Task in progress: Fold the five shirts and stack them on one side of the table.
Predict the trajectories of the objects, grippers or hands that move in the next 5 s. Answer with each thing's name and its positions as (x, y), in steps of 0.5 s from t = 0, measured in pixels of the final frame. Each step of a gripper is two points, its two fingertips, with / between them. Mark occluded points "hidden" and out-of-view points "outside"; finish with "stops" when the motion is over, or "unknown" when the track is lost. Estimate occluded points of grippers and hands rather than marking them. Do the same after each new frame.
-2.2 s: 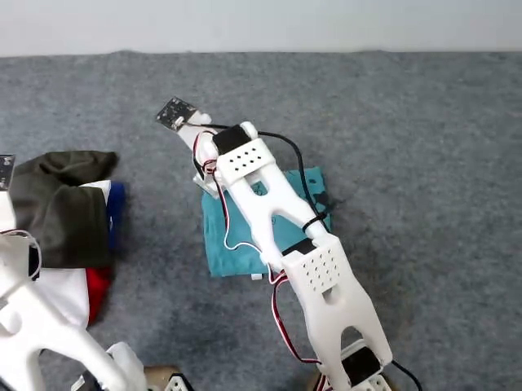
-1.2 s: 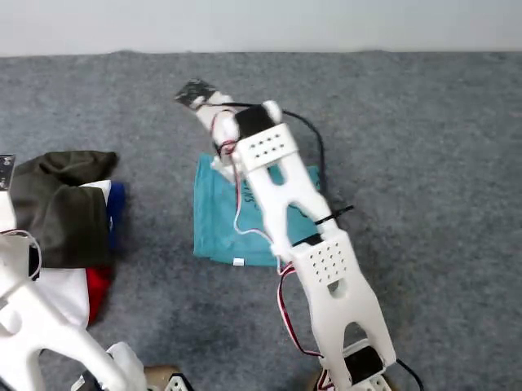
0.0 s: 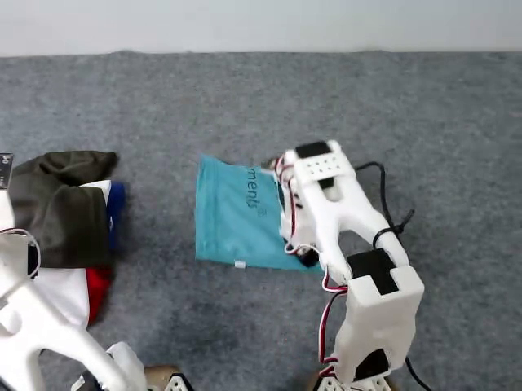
teal printed shirt: (260, 215) (261, 216) (262, 217) (263, 218) (263, 218) (297, 217) (339, 216) (366, 209) (369, 197) stops
right gripper: (308, 262)/(324, 248) (307, 246)/(326, 232) (305, 230)/(327, 216) (293, 234)/(325, 221) (289, 240)/(322, 226) (332, 226)/(355, 215) (385, 207)/(397, 199) (414, 191)/(420, 182) (407, 184)/(417, 171) (398, 184)/(417, 175) (380, 179)/(409, 188)

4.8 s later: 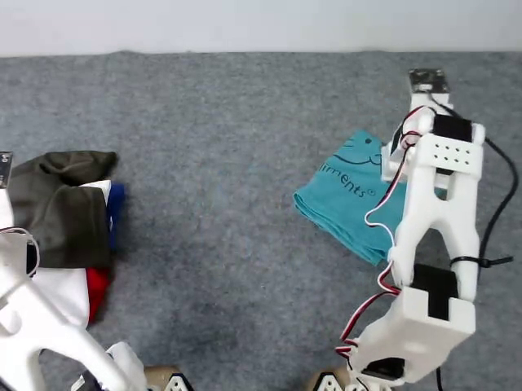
teal printed shirt: (369, 195) (369, 195) (369, 195) (372, 193) (404, 203) (457, 221) (474, 226) (491, 232) (501, 235) stops
right gripper: (391, 184)/(416, 182) (366, 178)/(403, 199) (360, 191)/(404, 223) (366, 192)/(395, 214) (411, 206)/(423, 212) (470, 225)/(479, 228) (480, 231)/(489, 233) (489, 237)/(498, 238) (487, 242)/(500, 243) (454, 248)/(480, 251) (435, 249)/(466, 253)

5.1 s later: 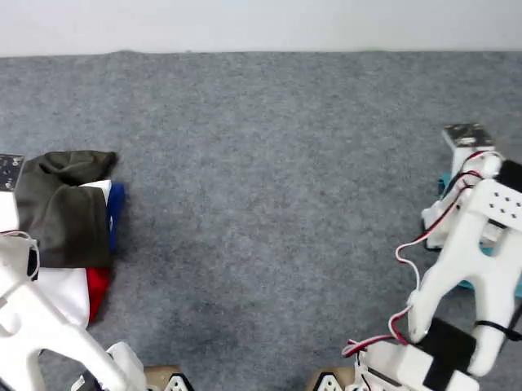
dark olive printed shirt: (51, 210) (51, 210) (51, 210) (51, 210) (50, 207) (49, 194) (50, 187) (65, 208) stops
white shirt: (45, 265) (45, 265) (45, 265) (45, 265) (45, 264) (48, 258) (52, 257) (62, 273) stops
left gripper: (33, 274)/(24, 273) (68, 254)/(40, 246) (87, 229)/(48, 211) (67, 211)/(39, 195) (76, 219)/(40, 201) (64, 198)/(44, 188) (59, 182)/(48, 176) (85, 187)/(54, 169) (130, 222)/(88, 197) (135, 234)/(91, 207) (140, 245)/(95, 216)
right gripper: (432, 248)/(464, 253) (412, 264)/(444, 264) (410, 268)/(442, 267) (410, 268)/(442, 267) (412, 269)/(444, 268) (422, 273)/(452, 271) (429, 276)/(459, 273) stops

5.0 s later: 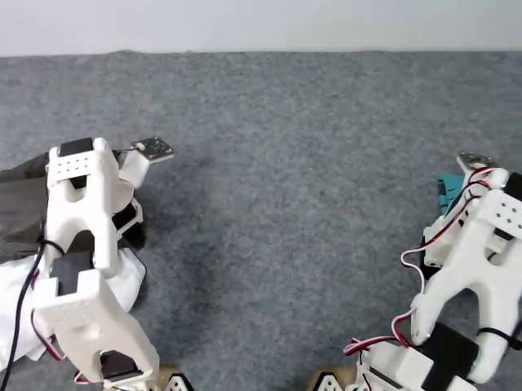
dark olive printed shirt: (65, 208) (64, 207) (59, 200) (69, 180) (185, 166) (234, 173) (213, 185) (203, 195) (196, 204) (196, 204) (196, 191)
left gripper: (140, 245)/(95, 216) (123, 237)/(100, 222) (105, 196)/(98, 191) (131, 140)/(123, 136) (191, 140)/(183, 134) (168, 152)/(160, 145) (122, 166)/(114, 159) (101, 190)/(94, 185) (85, 210)/(77, 205) (85, 210)/(77, 205) (72, 187)/(64, 183)
right gripper: (429, 276)/(459, 273) (429, 276)/(459, 273) (431, 274)/(462, 272) (438, 266)/(469, 267) (442, 262)/(473, 264) (410, 255)/(441, 249) (362, 245)/(390, 231) (318, 235)/(342, 218) (282, 224)/(301, 207) (280, 214)/(287, 206) (310, 171)/(316, 165)

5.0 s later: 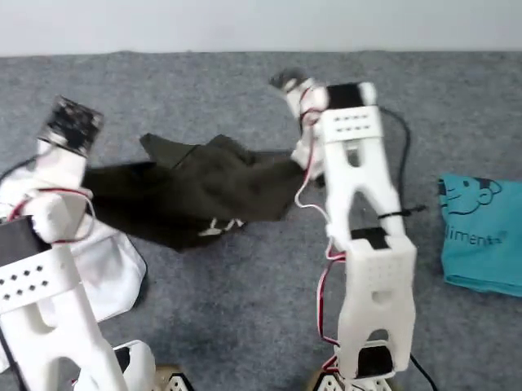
dark olive printed shirt: (196, 191) (181, 140) (177, 148) (191, 182) (213, 226) (219, 230) (235, 199) (245, 177) (253, 159) (253, 173) (253, 186)
left gripper: (72, 187)/(64, 183) (23, 88)/(13, 86) (11, 41)/(4, 43) (4, 51)/(0, 55) (0, 89)/(0, 94) (7, 80)/(4, 84) (42, 41)/(32, 43) (85, 10)/(75, 10) (103, 0)/(93, 0) (116, 45)/(108, 44) (130, 91)/(123, 88)
right gripper: (310, 171)/(316, 165) (350, 93)/(357, 86) (419, 88)/(428, 83) (467, 110)/(478, 108) (496, 150)/(508, 150) (497, 177)/(508, 177) (458, 153)/(468, 151) (409, 115)/(418, 111) (389, 81)/(396, 77) (386, 107)/(393, 102) (383, 133)/(390, 128)

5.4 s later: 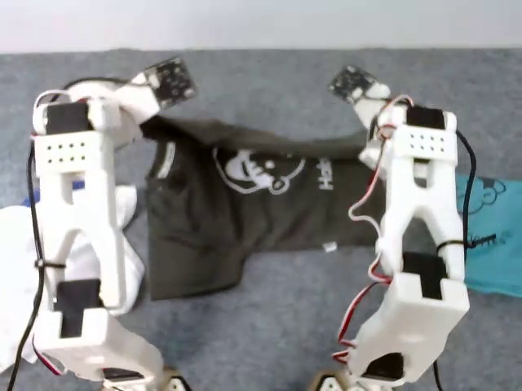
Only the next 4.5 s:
dark olive printed shirt: (253, 197) (253, 205) (253, 212) stops
left gripper: (141, 127)/(135, 123) (134, 183)/(128, 178) (132, 229)/(123, 222) (145, 234)/(128, 220) (159, 239)/(133, 218) (158, 247)/(141, 235) (148, 223)/(136, 216) (159, 199)/(150, 195) (147, 187)/(138, 185) (155, 175)/(139, 170)
right gripper: (380, 153)/(387, 148) (380, 187)/(387, 181) (379, 213)/(388, 207) (375, 212)/(390, 201) (371, 210)/(391, 196) (360, 199)/(382, 187) (350, 187)/(369, 180) (347, 186)/(359, 183) (364, 187)/(374, 186) (367, 172)/(385, 171)

